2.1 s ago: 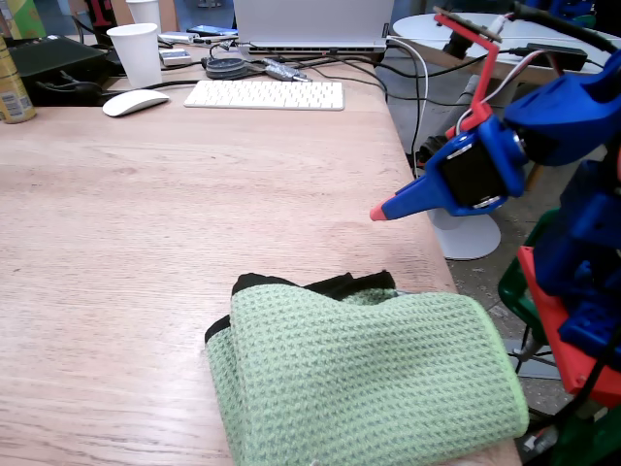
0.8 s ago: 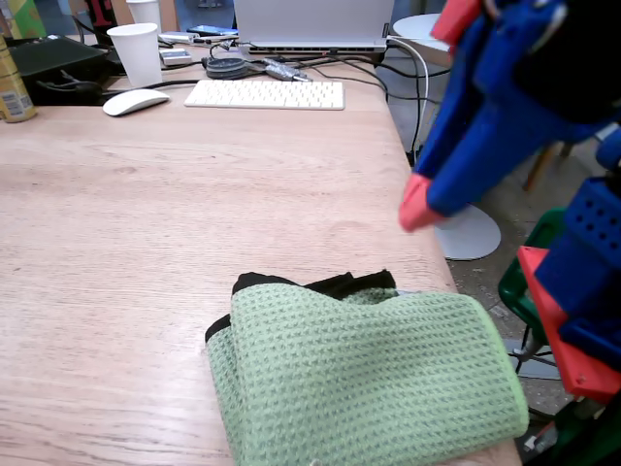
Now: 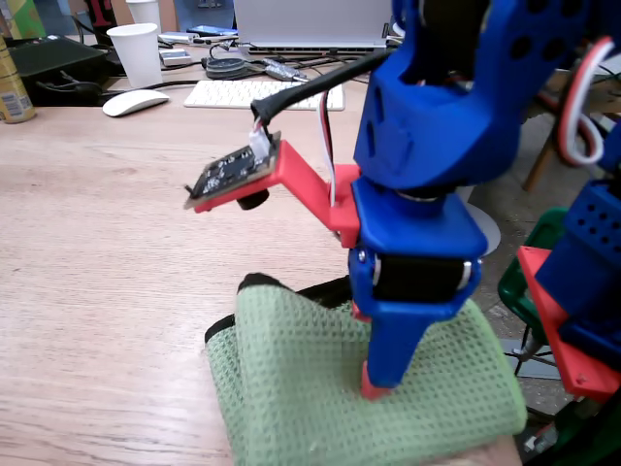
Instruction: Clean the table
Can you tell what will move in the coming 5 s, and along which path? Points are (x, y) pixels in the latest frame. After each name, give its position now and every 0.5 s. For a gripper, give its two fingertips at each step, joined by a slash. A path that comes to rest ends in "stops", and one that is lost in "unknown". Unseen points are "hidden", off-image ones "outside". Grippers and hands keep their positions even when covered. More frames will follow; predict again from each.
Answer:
green cloth: (359, 375) (366, 269) (374, 164) (349, 214) (325, 264) (272, 341) (215, 294) (156, 164) (97, 34) (119, 125) (141, 216)
blue robot gripper: (370, 395)/(359, 335) (373, 282)/(371, 248) (376, 169)/(382, 161) (356, 211)/(357, 195) (337, 253)/(332, 228) (289, 341)/(285, 309) outside outside outside outside (172, 234)/(176, 218)

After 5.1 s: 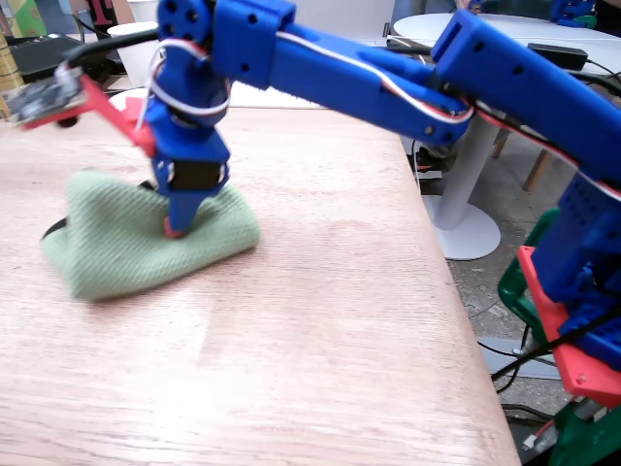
green cloth: (146, 234) (246, 161) (334, 122) (376, 219) (366, 306) (340, 355) stops
blue robot gripper: (172, 234)/(176, 218) (261, 160)/(265, 150) (344, 118)/(347, 111) (402, 209)/(399, 186) (418, 297)/(398, 245) (408, 332)/(379, 271) (398, 294)/(384, 260) (389, 255)/(388, 249) (389, 249)/(388, 244) stops

